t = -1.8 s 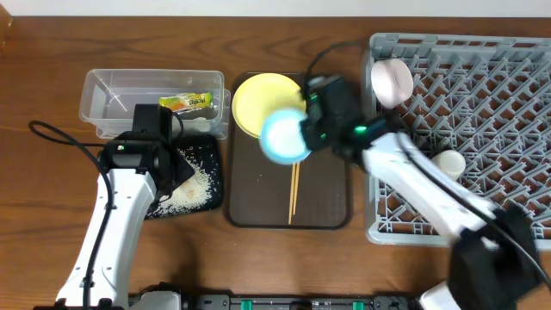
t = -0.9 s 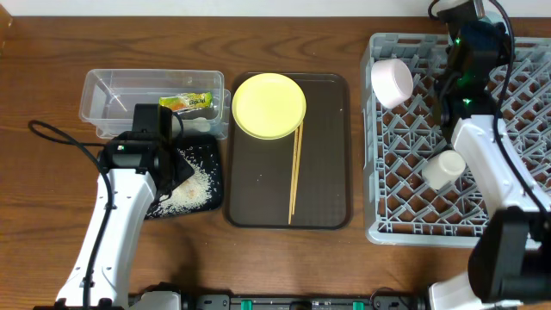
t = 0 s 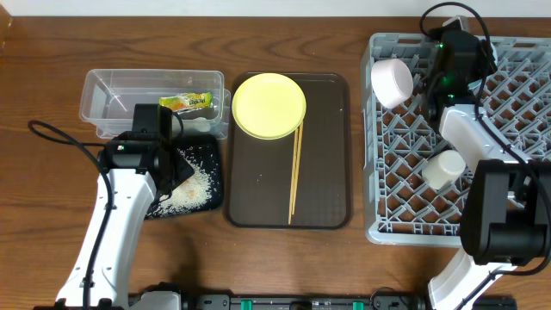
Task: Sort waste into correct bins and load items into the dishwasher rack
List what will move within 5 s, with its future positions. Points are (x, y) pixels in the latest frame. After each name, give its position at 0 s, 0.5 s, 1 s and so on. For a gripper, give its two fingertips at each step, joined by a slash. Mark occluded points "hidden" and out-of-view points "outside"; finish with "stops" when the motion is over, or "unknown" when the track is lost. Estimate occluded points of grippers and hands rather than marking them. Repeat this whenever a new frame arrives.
light blue bowl: (475, 60) (452, 68) (438, 87) (437, 94) stops
wooden chopstick: (298, 168) (298, 168) (298, 168) (298, 168) (302, 168) (308, 169) (315, 168) (352, 145) (391, 144) (383, 152) (375, 155)
robot's right gripper: (489, 50)/(489, 50) (466, 73)/(466, 73) (412, 91)/(432, 88) (328, 128)/(345, 124) (300, 163)/(316, 159) (294, 171)/(308, 169) (314, 172)/(314, 172) (341, 148)/(341, 148) (391, 148)/(391, 148) (381, 158)/(389, 158) (368, 137)/(394, 138)

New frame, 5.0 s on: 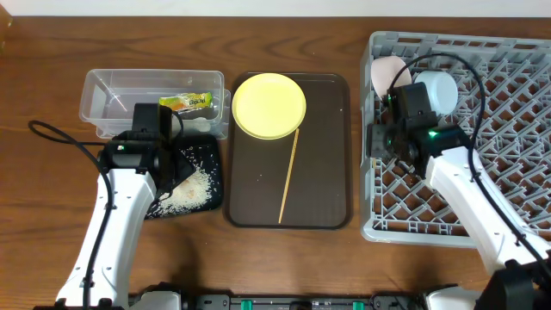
wooden chopstick: (288, 176) (288, 176) (288, 176) (307, 177) (334, 173) (362, 167) (376, 164) stops
yellow plate: (269, 106) (269, 106) (269, 106) (269, 106) (269, 106) (269, 106) (269, 106) (269, 106) (269, 106) (269, 106) (296, 117)
robot's right gripper: (370, 140)/(396, 141) (318, 137)/(334, 133) (283, 167)/(298, 163) (305, 170)/(305, 170) (348, 135)/(348, 135) (391, 141)/(391, 141) (380, 138)/(393, 139) (333, 96)/(353, 95) (303, 110)/(319, 108) (298, 114)/(312, 114) (314, 117)/(314, 117)

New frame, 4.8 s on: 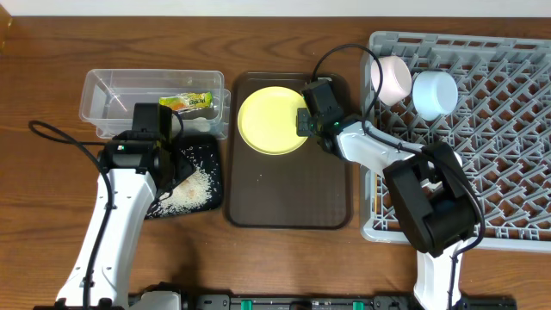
yellow plate: (274, 121) (341, 110) (383, 110) (398, 120) (413, 130) (418, 133) stops
robot's left gripper: (157, 188)/(181, 169) (157, 188)/(181, 169) (157, 188)/(181, 169) (157, 188)/(181, 169) (157, 188)/(181, 169) (155, 188)/(186, 172) (159, 195)/(192, 184) (152, 207)/(194, 196) (147, 209)/(191, 197) stops
robot's right gripper: (309, 116)/(309, 116) (361, 100)/(361, 100) (473, 94)/(473, 94) (484, 103)/(484, 103) (435, 113)/(448, 111) (415, 122)/(446, 128) (412, 144)/(445, 154) (414, 170)/(459, 179) (415, 183)/(461, 192) (417, 185)/(464, 194) (426, 175)/(478, 179)

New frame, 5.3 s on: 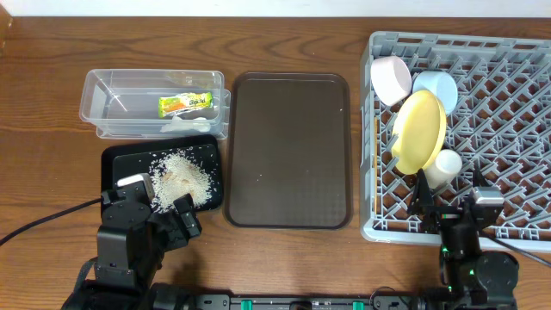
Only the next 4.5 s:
robot's left gripper: (146, 209)/(191, 197) (146, 209)/(191, 197) (146, 209)/(191, 197) (146, 209)/(191, 197) (146, 210)/(191, 198) (150, 191)/(193, 183) (162, 178)/(204, 177) (166, 178)/(208, 179) stops
robot's right gripper: (421, 171)/(472, 171) (406, 175)/(453, 174) (400, 178)/(446, 175) stops

